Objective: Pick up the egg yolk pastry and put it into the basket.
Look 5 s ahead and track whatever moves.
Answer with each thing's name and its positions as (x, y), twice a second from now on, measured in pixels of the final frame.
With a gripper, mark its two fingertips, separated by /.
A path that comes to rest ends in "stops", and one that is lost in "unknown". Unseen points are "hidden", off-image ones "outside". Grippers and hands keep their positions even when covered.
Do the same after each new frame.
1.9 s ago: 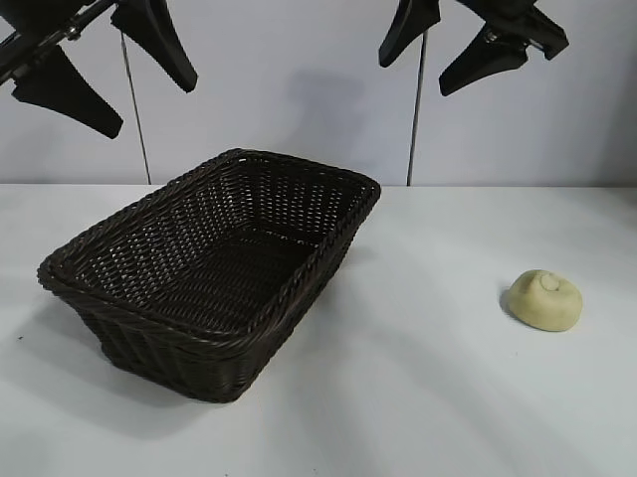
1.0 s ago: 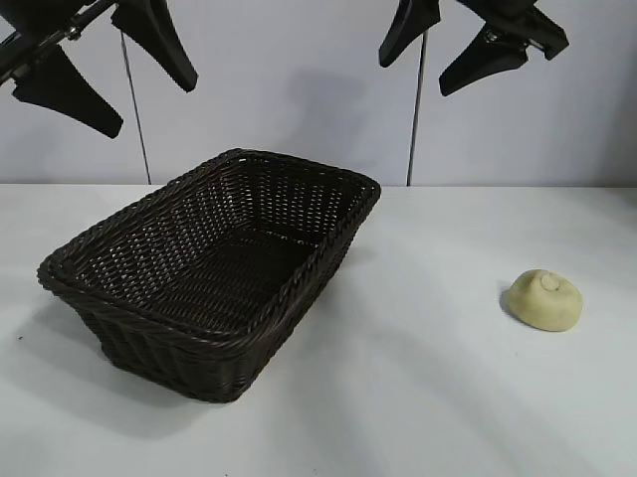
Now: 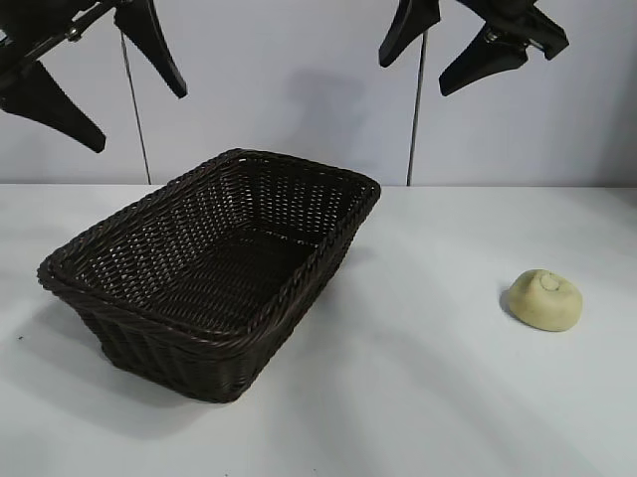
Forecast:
dark wicker basket: (209, 271) (209, 271) (209, 271) (209, 271) (209, 271) (209, 271) (209, 271) (210, 271) (229, 274) (236, 271) (250, 241)
left gripper: (101, 149)/(183, 95) (84, 184)/(182, 142) (66, 186)/(174, 143) (33, 241)/(144, 182) (56, 303)/(145, 224) (69, 332)/(146, 247) (81, 366)/(155, 284) (111, 367)/(155, 309) (119, 349)/(141, 313) (114, 334)/(129, 303) (107, 286)/(127, 264)

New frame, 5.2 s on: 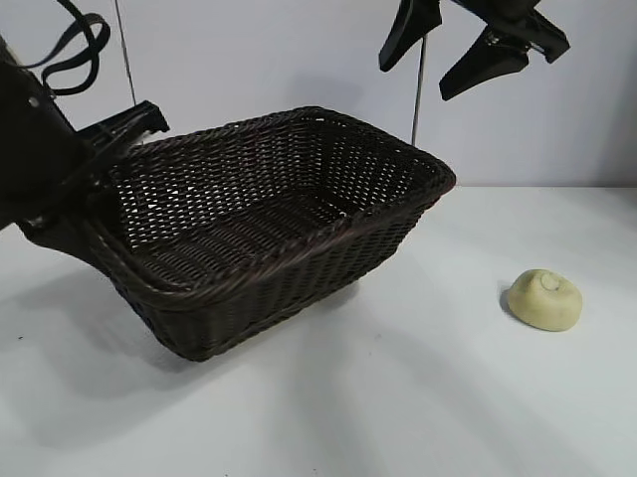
dark wicker basket: (256, 229) (244, 224) (268, 242) (291, 257) (301, 271) (306, 281) (310, 288) stops
left gripper: (105, 268)/(127, 249) (67, 249)/(103, 240) (92, 235)/(130, 236) (118, 241)/(155, 244) (133, 254)/(169, 256) (145, 262)/(179, 264) (152, 268)/(187, 271) (149, 266)/(193, 264) (129, 228)/(195, 212) (97, 149)/(162, 122) (108, 127)/(171, 89)

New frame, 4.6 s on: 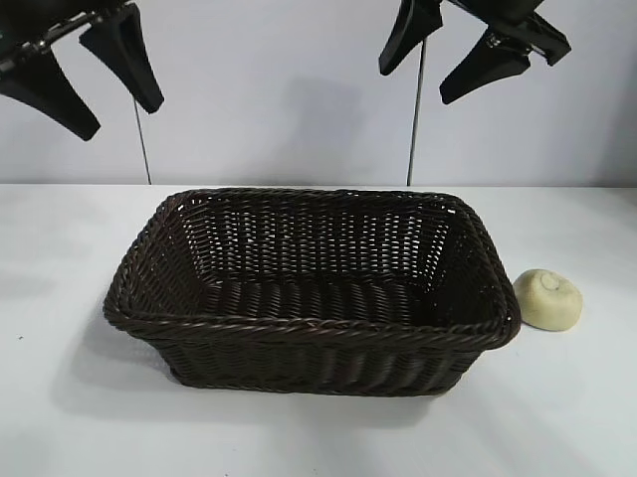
left gripper: (91, 137)/(155, 109) (111, 125)/(173, 86) (131, 113)/(191, 63) (137, 110)/(196, 58) stops
right gripper: (383, 73)/(444, 101) (383, 73)/(444, 101) (383, 73)/(444, 101) (383, 73)/(444, 102) (417, 81)/(479, 110) (499, 105)/(563, 131) (540, 139)/(608, 159) (545, 209)/(614, 225) (530, 257)/(596, 273) (522, 293)/(585, 307) (537, 294)/(573, 289)

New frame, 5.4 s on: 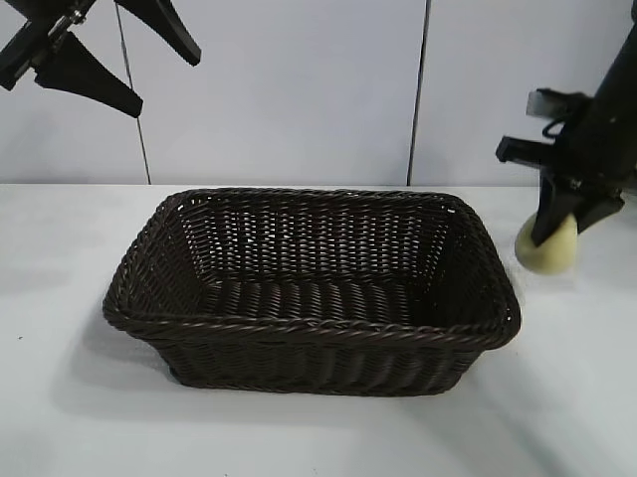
yellow egg yolk pastry: (546, 242) (550, 144) (507, 133) (411, 148) (350, 162) (343, 186) (333, 248) (332, 296) stops
right gripper: (535, 243)/(571, 236) (538, 146)/(575, 137) (494, 131)/(532, 125) (398, 147)/(435, 139) (337, 162)/(373, 152) (331, 188)/(366, 176) (318, 233)/(355, 225) (303, 226)/(350, 235) (293, 167)/(348, 182) (315, 91)/(371, 107) (394, 67)/(449, 86)

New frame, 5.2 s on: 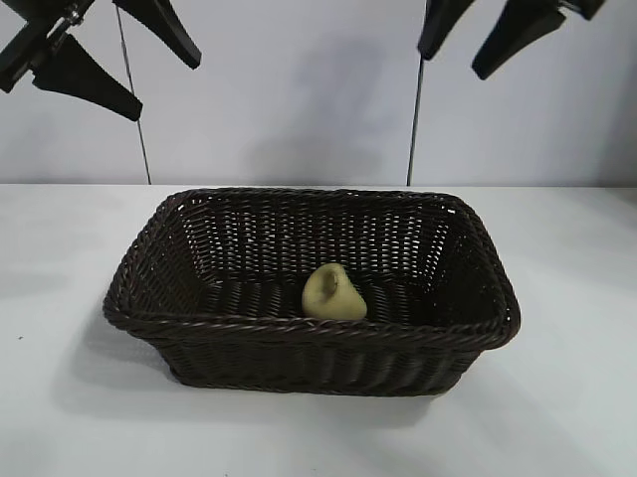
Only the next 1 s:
right gripper: (425, 58)/(480, 78) (464, 65)/(520, 84) (466, 84)/(523, 103)

